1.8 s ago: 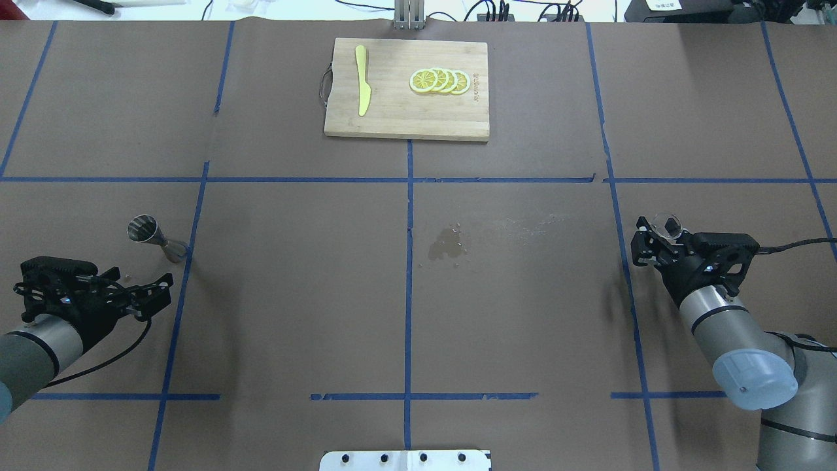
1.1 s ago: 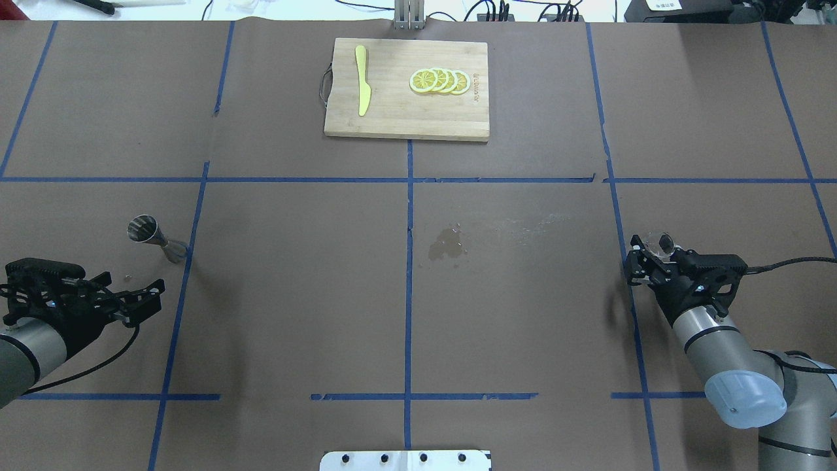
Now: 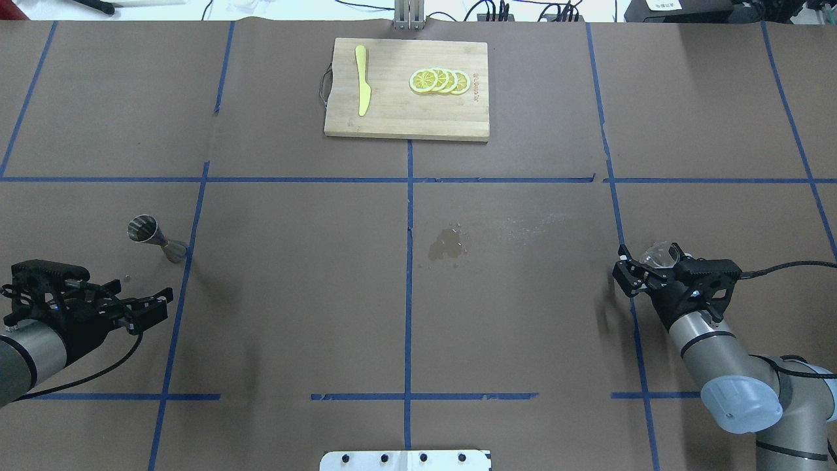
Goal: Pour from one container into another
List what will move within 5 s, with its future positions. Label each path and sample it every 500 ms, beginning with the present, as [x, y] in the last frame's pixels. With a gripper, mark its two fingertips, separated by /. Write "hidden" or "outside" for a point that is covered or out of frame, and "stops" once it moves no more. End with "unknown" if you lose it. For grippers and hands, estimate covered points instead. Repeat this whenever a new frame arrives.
robot's left gripper: [125, 284]/[173, 292] [130, 288]/[177, 297] [131, 289]/[178, 298] [139, 301]/[184, 311] [127, 334]/[174, 347] [104, 361]/[157, 374] [81, 327]/[137, 343] [64, 214]/[122, 239] outside/[39, 161] outside outside
robot's right gripper: [620, 247]/[668, 245] [629, 250]/[676, 248] [640, 265]/[688, 261] [662, 295]/[710, 289] [681, 344]/[729, 336] [713, 337]/[770, 336] [763, 263]/[829, 254] [804, 202]/outside outside outside outside

